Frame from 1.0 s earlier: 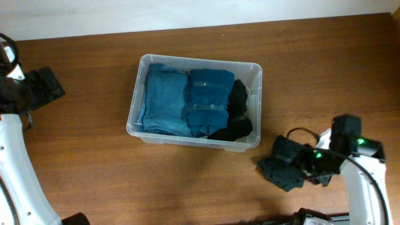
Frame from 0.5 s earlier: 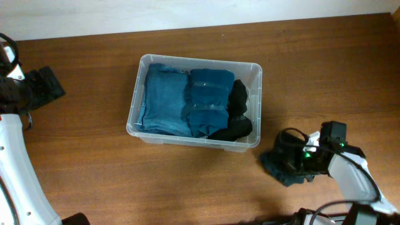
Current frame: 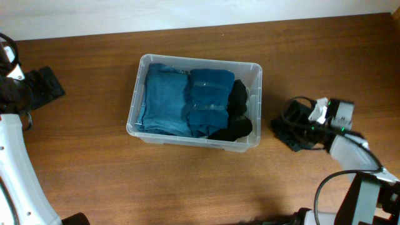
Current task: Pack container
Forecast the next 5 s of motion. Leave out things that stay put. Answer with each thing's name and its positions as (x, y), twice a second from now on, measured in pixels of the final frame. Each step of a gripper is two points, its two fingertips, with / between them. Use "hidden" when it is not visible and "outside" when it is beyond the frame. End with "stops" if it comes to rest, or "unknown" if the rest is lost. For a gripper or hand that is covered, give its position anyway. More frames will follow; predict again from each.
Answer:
dark rolled garment with tape band: (296, 126) (296, 126) (296, 126) (296, 124) (293, 111) (278, 97) (232, 84) (186, 87) (178, 93) stops
right gripper: (289, 130)/(295, 115) (300, 123)/(297, 104) (319, 127)/(322, 115) (303, 125)/(306, 112) (300, 113)/(303, 106) (282, 101)/(284, 97) (233, 89)/(234, 85) (190, 91)/(192, 84) (199, 95)/(207, 82) (243, 85)/(266, 76) (286, 75)/(325, 69)

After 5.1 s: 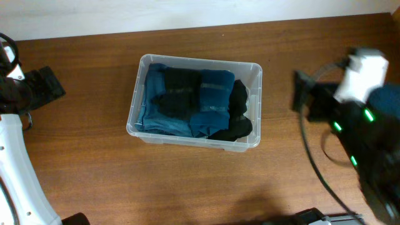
left gripper: (64, 93)/(48, 67) (64, 93)/(48, 67) (64, 93)/(48, 67) (64, 93)/(48, 67) (64, 93)/(48, 67) (64, 93)/(48, 67) (76, 87)/(42, 73) (97, 93)/(48, 90) (135, 143)/(96, 140) (143, 159)/(107, 155) (144, 159)/(109, 156)
right gripper: (298, 72)/(341, 67) (321, 118)/(366, 121) (290, 147)/(326, 142) (278, 152)/(313, 146) stops

